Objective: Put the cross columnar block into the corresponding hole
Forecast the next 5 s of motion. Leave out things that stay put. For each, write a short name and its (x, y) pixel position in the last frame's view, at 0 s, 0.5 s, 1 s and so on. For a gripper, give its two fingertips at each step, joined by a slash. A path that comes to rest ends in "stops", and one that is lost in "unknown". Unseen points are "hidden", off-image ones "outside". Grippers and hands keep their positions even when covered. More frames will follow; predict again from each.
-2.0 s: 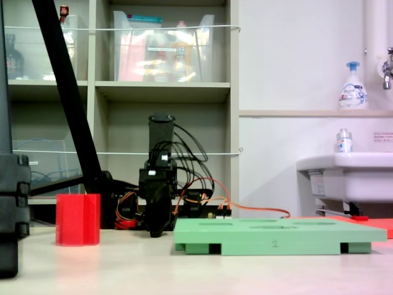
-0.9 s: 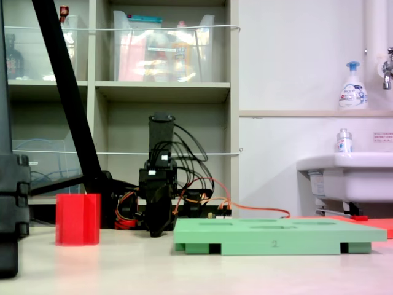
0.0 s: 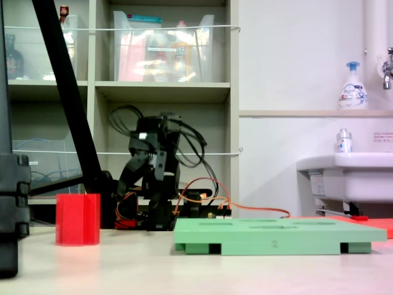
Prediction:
red cross-shaped block: (78, 219) (78, 219) (78, 219) (78, 219) (78, 219) (78, 219) (80, 218) (99, 208) (144, 185) (189, 162) (224, 156)
black robot gripper: (119, 197)/(152, 208) (100, 151)/(149, 163) (75, 157)/(134, 180) (51, 166)/(118, 197) (35, 186)/(111, 221) (37, 204)/(105, 227) (47, 209)/(104, 222) (71, 199)/(124, 208) (118, 178)/(169, 183) (166, 156)/(214, 158) (200, 152)/(250, 151)

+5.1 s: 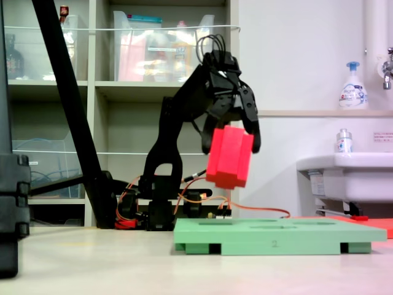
red cross-shaped block: (230, 157) (250, 171) (262, 183) (270, 189) (271, 192) (267, 192) (271, 197) (275, 202) (276, 203) (274, 200) (273, 191)
black robot gripper: (206, 153)/(255, 152) (224, 167)/(275, 164) (236, 181)/(287, 176) (243, 187)/(294, 181) (244, 190)/(295, 184) (240, 190)/(292, 185) (244, 196)/(296, 192) (247, 203)/(300, 198) (248, 205)/(300, 199) (246, 201)/(299, 194) (246, 189)/(298, 182)

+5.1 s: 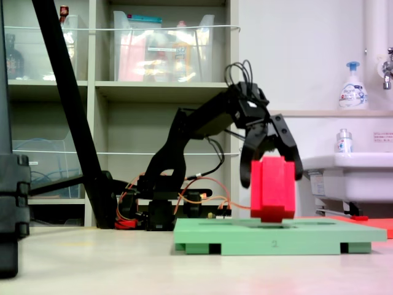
red cross-shaped block: (273, 189) (262, 186) (261, 197) (263, 200) (267, 196) (271, 193) (274, 196) (277, 203) (276, 216) (274, 220) (273, 222)
black robot gripper: (246, 187)/(298, 179) (237, 181)/(287, 178) (236, 188)/(287, 185) (237, 188)/(289, 184) (243, 183)/(294, 180) (248, 179)/(298, 176) (251, 182)/(302, 179) (254, 188)/(305, 184) (254, 203)/(305, 201) (231, 188)/(294, 196) (213, 137)/(258, 146)

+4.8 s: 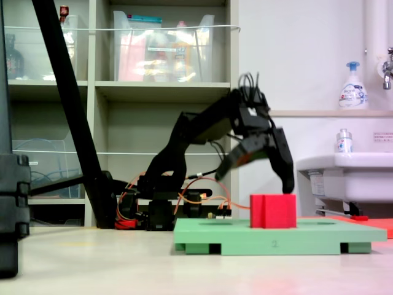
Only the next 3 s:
black robot gripper: (217, 179)/(287, 193) (206, 74)/(215, 75) (141, 105)/(158, 127) (152, 228)/(158, 229) (157, 236)/(160, 236) stops

